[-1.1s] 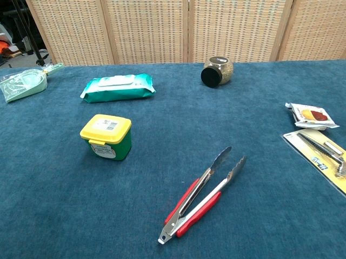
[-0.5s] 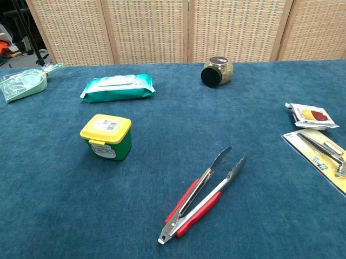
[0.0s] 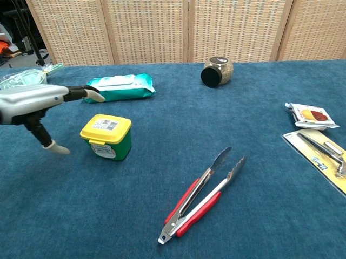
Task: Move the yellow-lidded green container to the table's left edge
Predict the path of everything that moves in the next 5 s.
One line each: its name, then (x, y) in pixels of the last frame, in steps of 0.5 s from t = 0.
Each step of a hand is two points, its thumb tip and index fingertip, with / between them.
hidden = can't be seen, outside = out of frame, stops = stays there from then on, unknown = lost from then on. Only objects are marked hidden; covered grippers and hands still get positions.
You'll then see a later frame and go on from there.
yellow-lidded green container: (107, 137) (108, 138) (48, 115) hidden hidden hidden hidden hidden hidden hidden hidden
five-fingered robot hand: (69, 152)/(104, 100) (105, 154)/(128, 122) (50, 129)/(71, 97) outside outside outside outside outside outside outside outside

